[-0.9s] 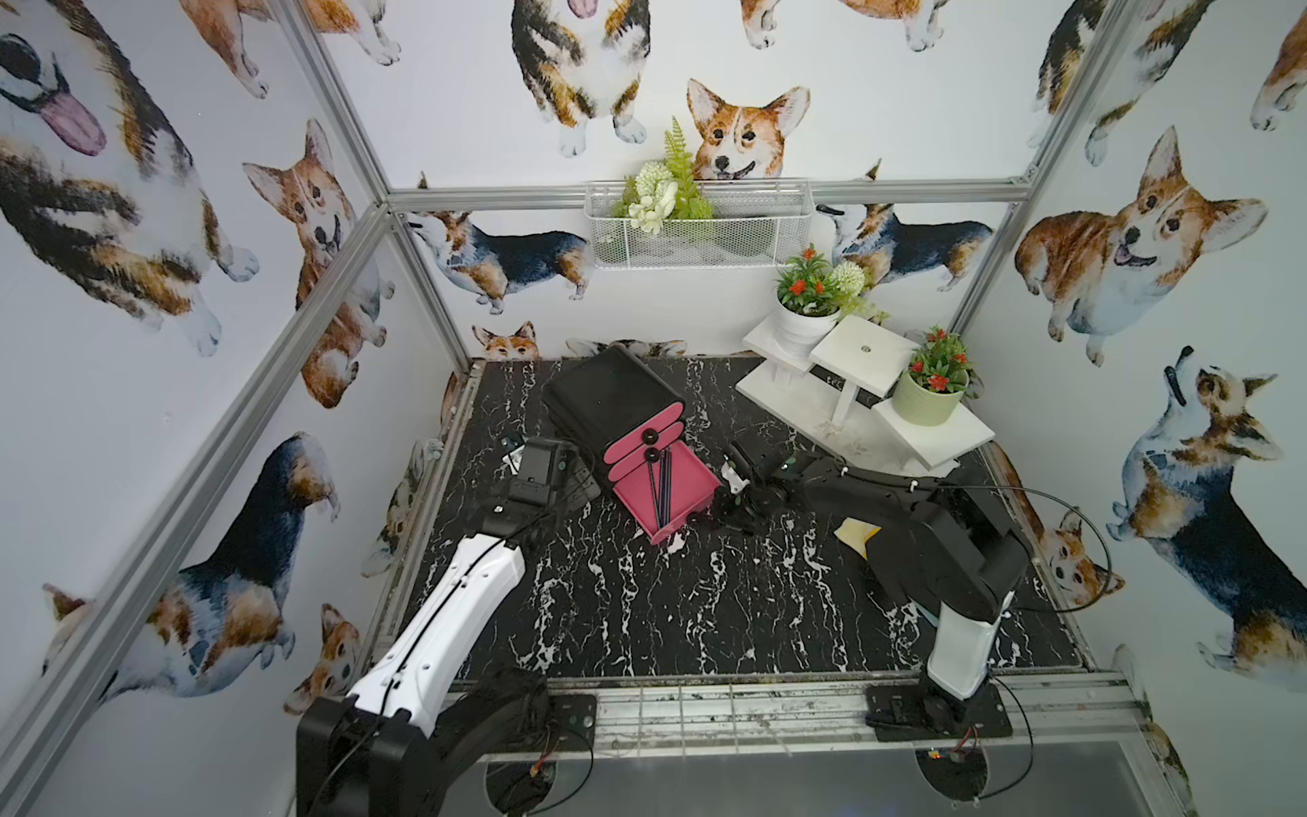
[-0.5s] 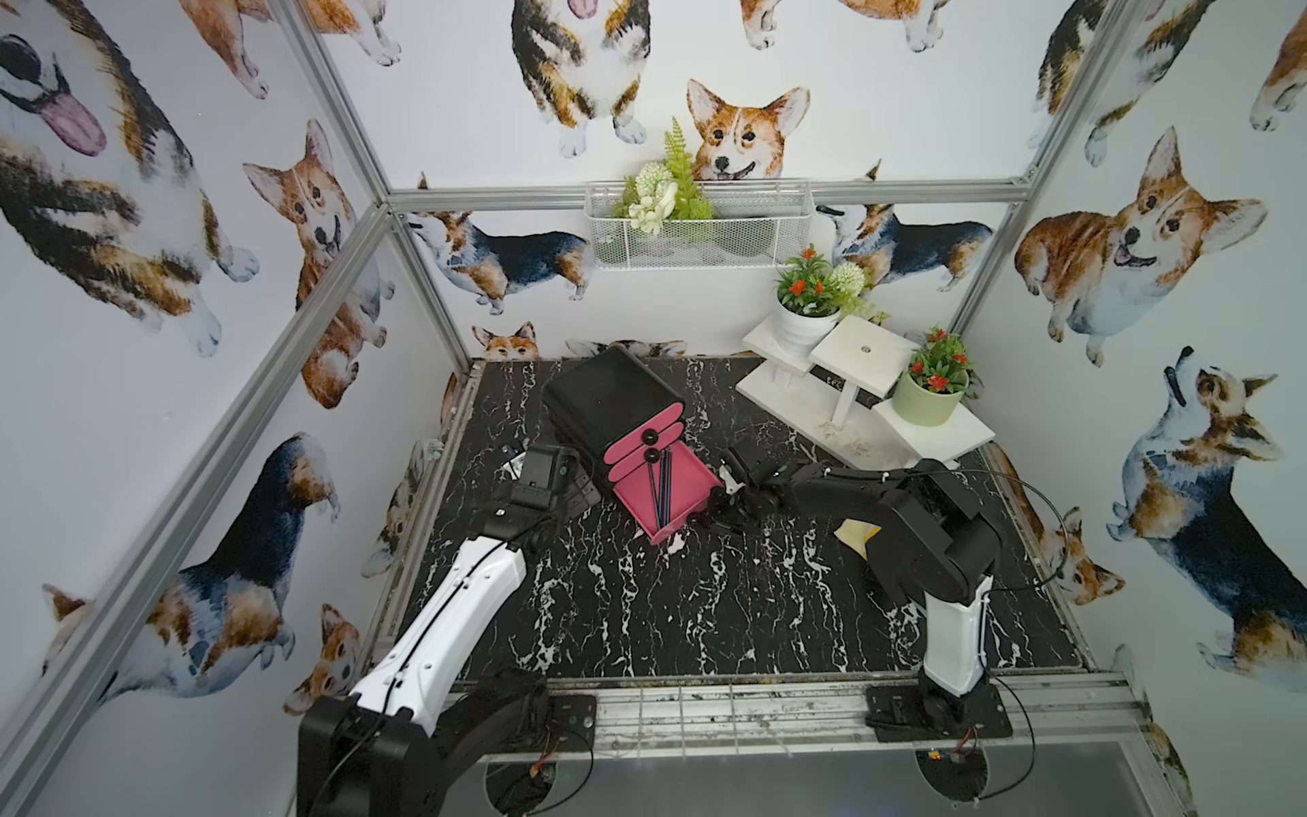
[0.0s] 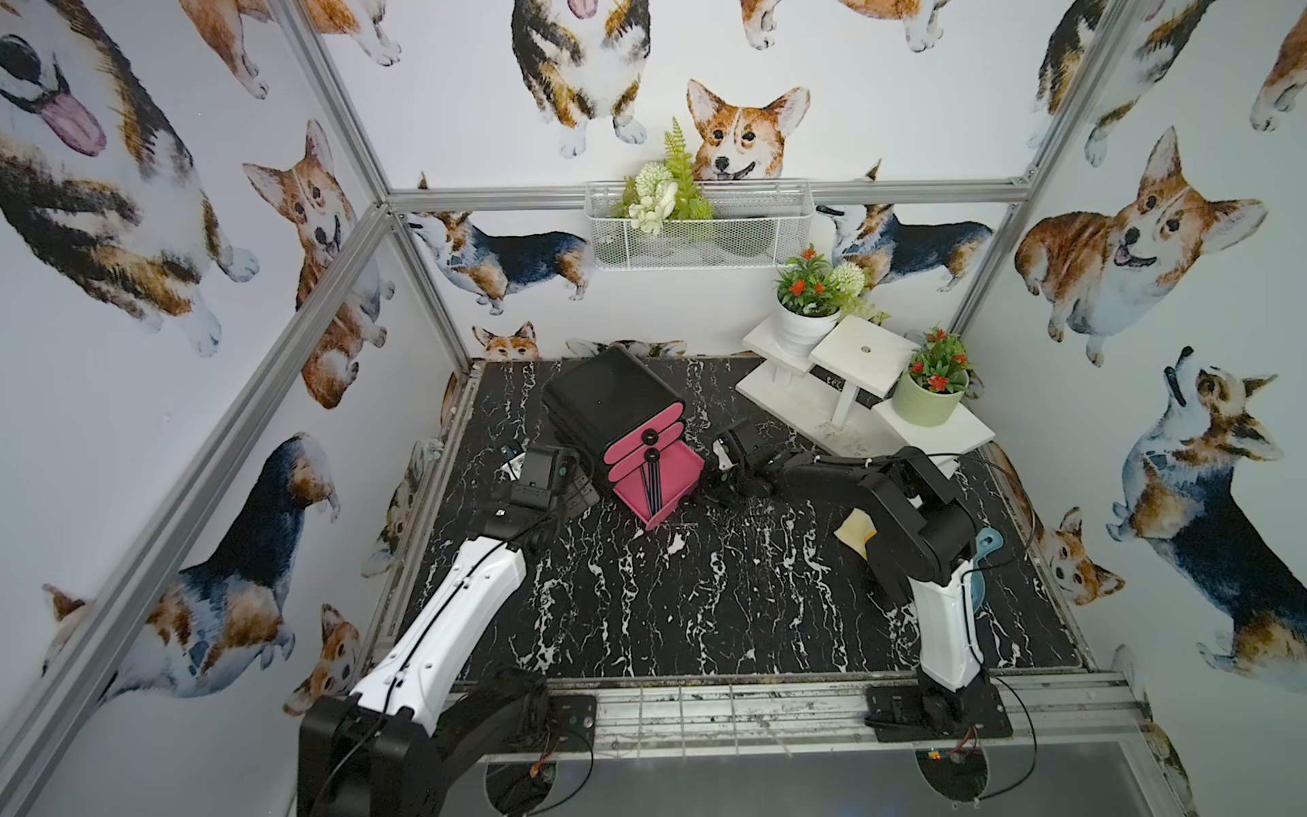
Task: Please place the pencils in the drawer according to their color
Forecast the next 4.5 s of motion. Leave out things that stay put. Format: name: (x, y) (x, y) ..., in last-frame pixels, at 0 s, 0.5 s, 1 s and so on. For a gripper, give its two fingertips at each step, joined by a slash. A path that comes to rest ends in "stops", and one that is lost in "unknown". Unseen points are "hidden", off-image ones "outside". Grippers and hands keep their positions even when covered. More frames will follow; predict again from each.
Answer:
pink drawer with black knob: (651, 474) (633, 451) (623, 441) stops
left gripper: (572, 466)/(590, 488) (570, 468)/(588, 490) (568, 468)/(586, 490) (564, 468)/(582, 490) (523, 489)/(539, 505) (483, 510)/(496, 520) (472, 509)/(486, 514) (496, 500)/(512, 499) (536, 488)/(561, 484) (539, 488)/(564, 484)
right gripper: (692, 492)/(696, 498) (676, 474)/(680, 480) (664, 464)/(668, 470) (678, 466)/(682, 472) (771, 486)/(770, 493) (864, 506)/(857, 514) (897, 508)/(888, 516) (902, 502)/(891, 508) (892, 485)/(880, 492) (884, 478)/(872, 484)

